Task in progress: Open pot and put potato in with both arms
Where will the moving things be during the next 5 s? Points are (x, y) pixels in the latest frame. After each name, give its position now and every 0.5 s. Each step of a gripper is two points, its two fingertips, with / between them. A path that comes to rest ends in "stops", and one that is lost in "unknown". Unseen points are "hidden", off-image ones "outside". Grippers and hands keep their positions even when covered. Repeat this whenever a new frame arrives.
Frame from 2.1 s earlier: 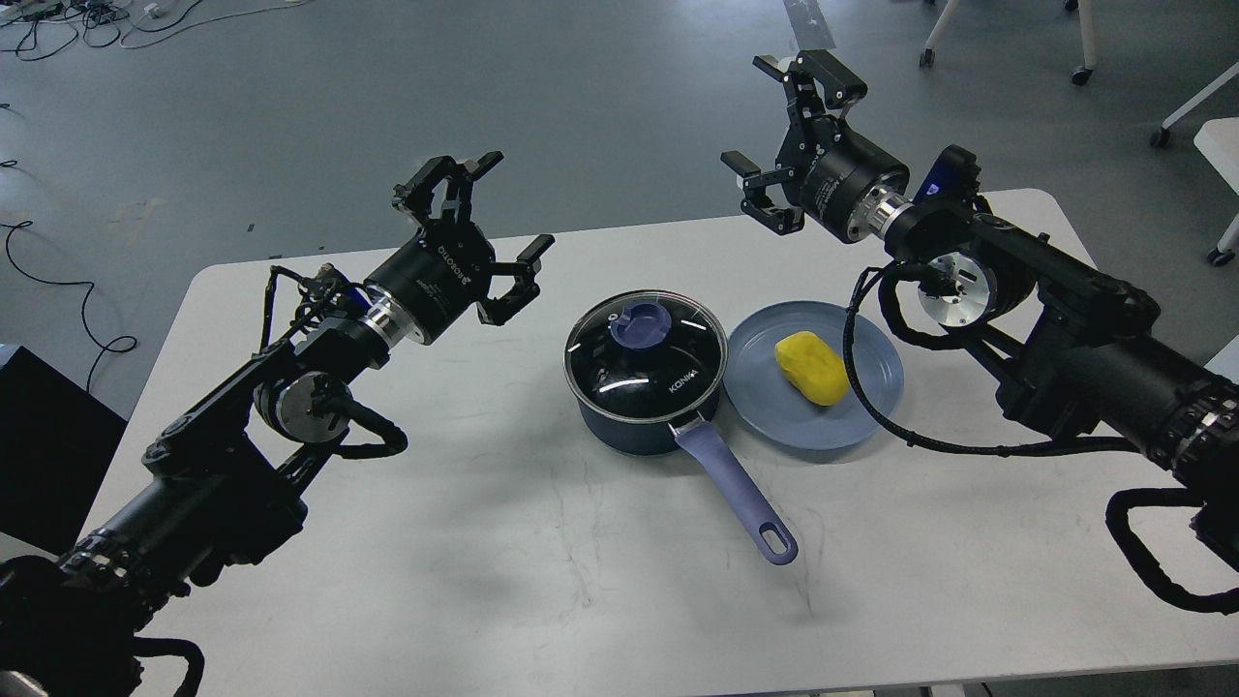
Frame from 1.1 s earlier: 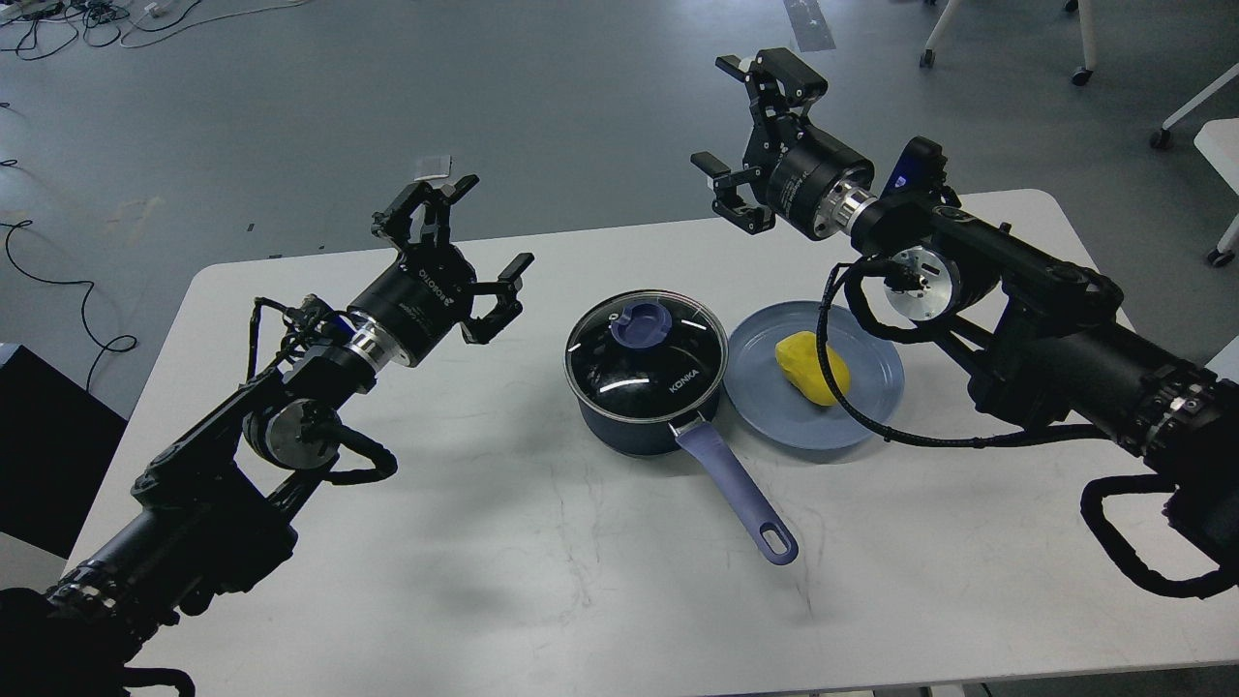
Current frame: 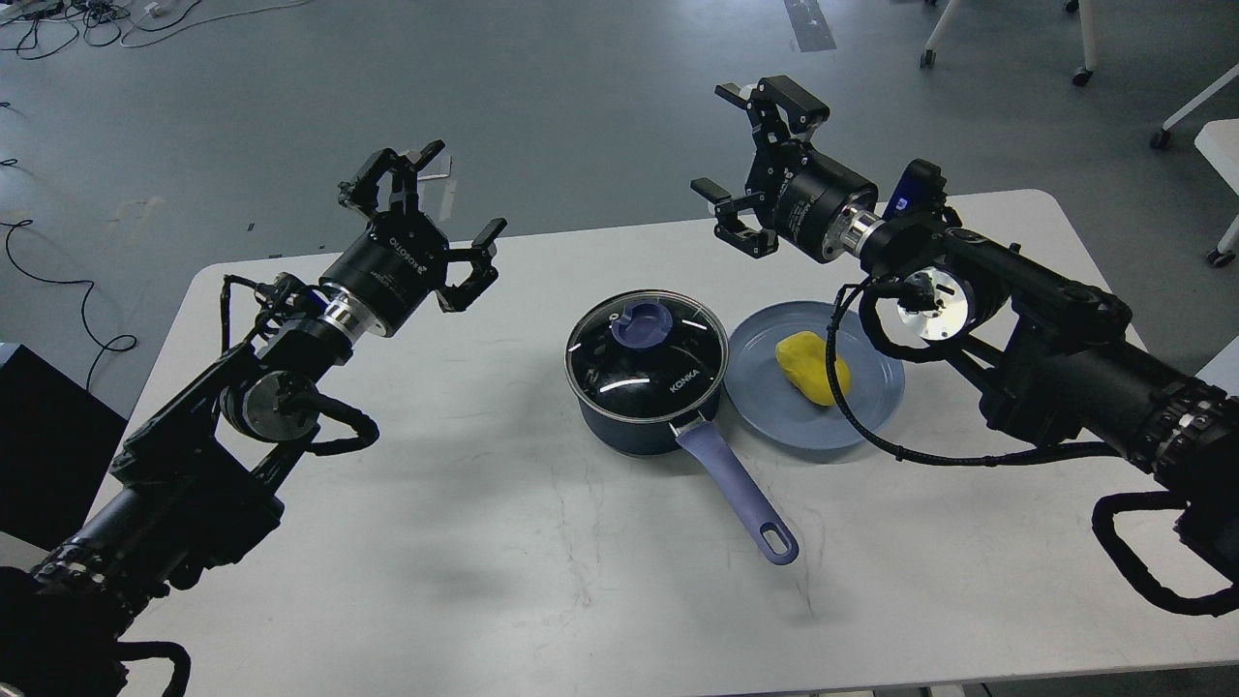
robot's left gripper: (440, 148)/(501, 218) (419, 107)/(475, 183) (622, 131)/(589, 165) (711, 281)/(655, 233) (721, 324)/(673, 254) (718, 323)/(670, 254) (727, 347)/(682, 277) (702, 344)/(655, 284) (688, 361)/(641, 304) (687, 348)/(652, 308) (672, 346)/(638, 309)
robot's right gripper: (713, 87)/(688, 175) (737, 114)/(708, 199) (788, 88)/(751, 173) (851, 64)/(807, 148) (857, 61)/(812, 146) (857, 61)/(812, 146) (862, 62)/(817, 146) (882, 56)/(837, 141) (883, 58)/(838, 142) (887, 65)/(843, 149) (889, 72)/(844, 155)

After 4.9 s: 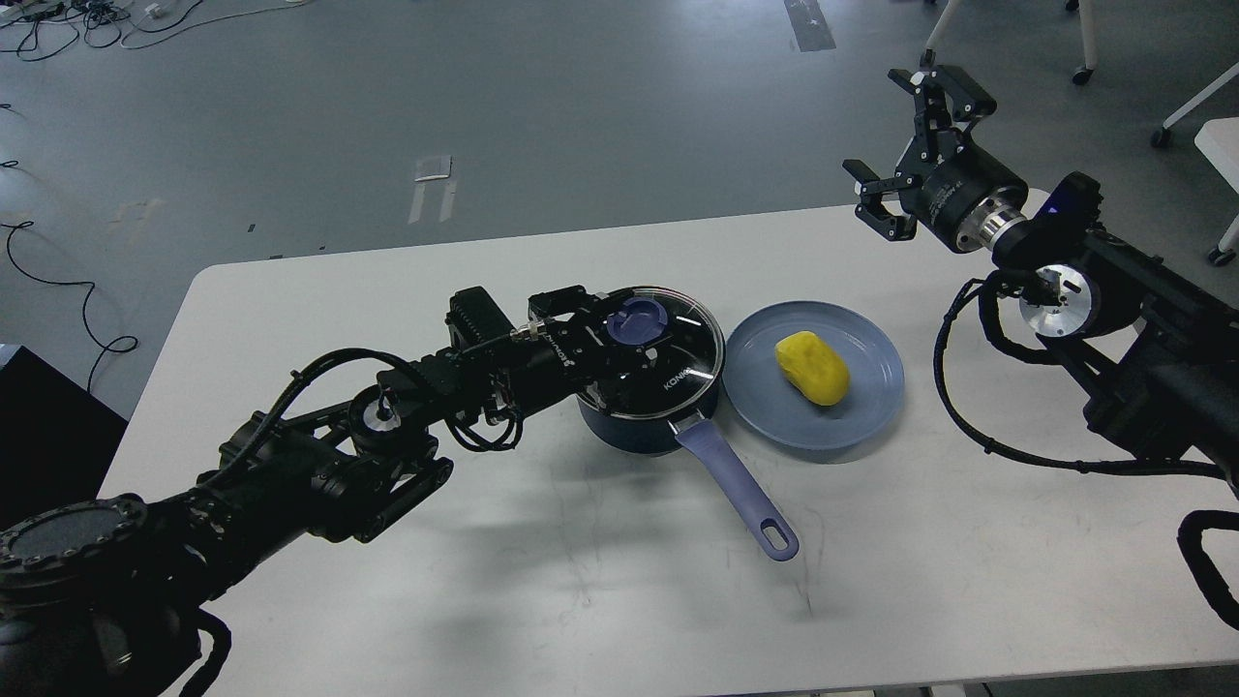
glass lid with blue knob: (645, 352) (650, 334) (656, 329) (560, 292) (475, 271) (451, 316) (442, 390) (443, 416) stops
robot's left gripper: (672, 346)/(639, 309) (680, 335)/(646, 296) (684, 326)/(652, 283) (617, 286)/(582, 245) (488, 255)/(448, 219) (472, 306)/(433, 274) (466, 376)/(429, 347) (469, 402)/(431, 374) (473, 407)/(431, 379) (466, 371)/(410, 343) (372, 109)/(321, 128)

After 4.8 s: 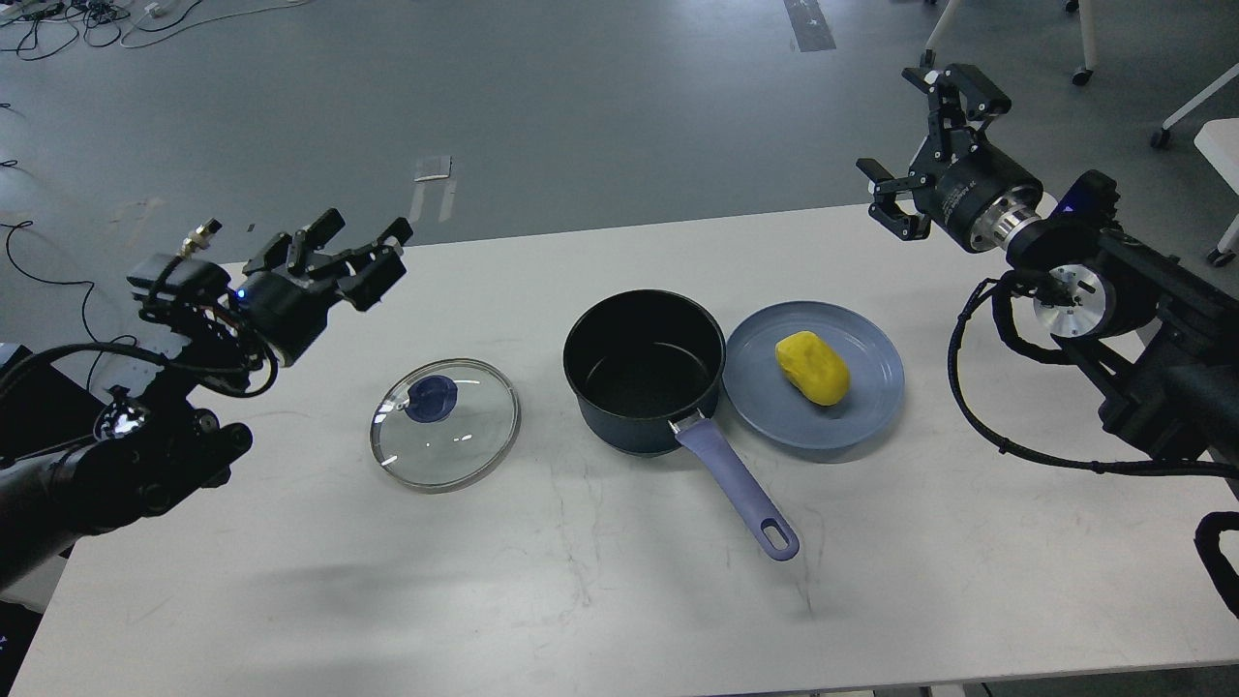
robot's left gripper: (412, 222)/(352, 214) (356, 8)/(368, 87) (437, 79)/(476, 162) (468, 98)/(512, 180) (446, 99)/(492, 181) (442, 101)/(488, 183) (438, 101)/(484, 183) (439, 101)/(485, 182) (438, 105)/(486, 186) (440, 113)/(488, 192) (441, 119)/(488, 198)
robot's right gripper: (902, 70)/(858, 154) (877, 64)/(839, 150) (848, 75)/(822, 161) (858, 60)/(833, 147) (804, 69)/(820, 134) (776, 159)/(822, 174) (778, 163)/(829, 168) (772, 241)/(825, 231) (771, 319)/(824, 301) (770, 358)/(815, 339) (768, 379)/(796, 366)

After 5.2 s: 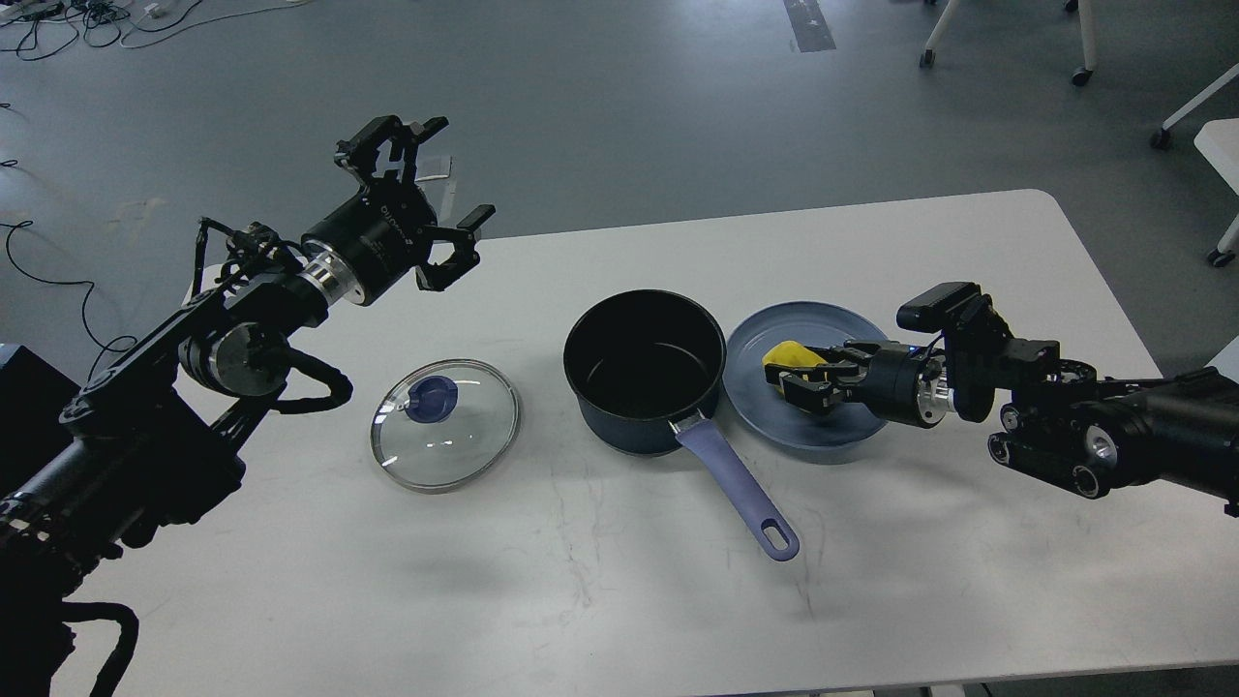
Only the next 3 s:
yellow potato: (800, 368) (794, 335) (767, 166) (628, 235) (630, 346) (638, 344) (650, 364)
robot's left gripper: (442, 119)/(489, 198) (442, 119)/(488, 199) (444, 120)/(490, 200) (440, 118)/(487, 198) (425, 115)/(472, 194) (415, 116)/(467, 194) (419, 137)/(472, 212)
robot's right gripper: (770, 382)/(796, 369) (764, 349)/(789, 335) (746, 181)/(774, 163) (585, 245)/(617, 213) (589, 314)/(638, 273) (614, 8)/(635, 87) (696, 69)/(677, 159)

